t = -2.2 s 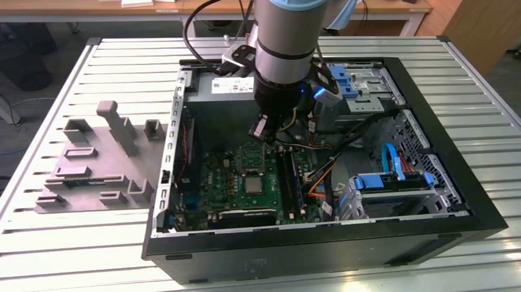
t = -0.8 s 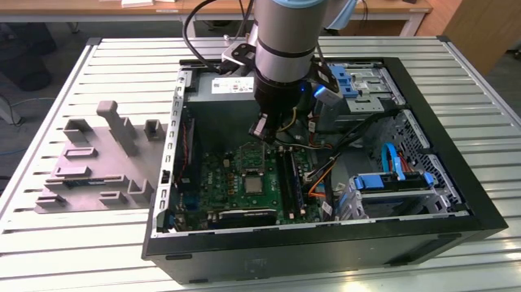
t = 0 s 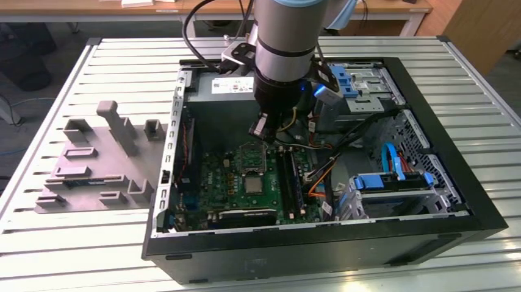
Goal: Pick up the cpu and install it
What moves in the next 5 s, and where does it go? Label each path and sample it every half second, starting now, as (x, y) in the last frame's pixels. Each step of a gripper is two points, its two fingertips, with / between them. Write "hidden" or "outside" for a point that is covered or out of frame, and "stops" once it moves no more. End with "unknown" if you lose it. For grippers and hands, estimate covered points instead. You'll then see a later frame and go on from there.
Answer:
gripper: (270, 141)/(270, 141) (270, 142)/(270, 142) (269, 144)/(269, 144) (269, 145)/(269, 145) (269, 145)/(269, 146) (269, 146)/(269, 146) (269, 148)/(269, 148) (268, 149)/(268, 149) (269, 151)/(268, 151) stops

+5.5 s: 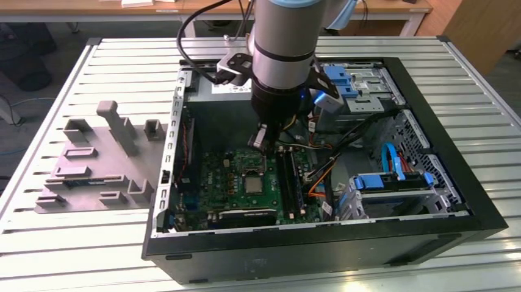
metal CPU socket retention bracket: (252, 165) (252, 166) (253, 173) (253, 185) stops

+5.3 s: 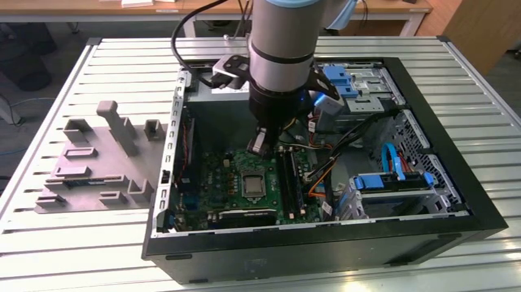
gripper: (268, 159)/(267, 159) (271, 156)/(271, 156) (272, 153)/(272, 153) (272, 153)/(272, 153) (273, 149)/(273, 149) (275, 146)/(275, 146) (276, 145)/(276, 145) (275, 144)/(275, 145) (274, 145)/(274, 145) stops

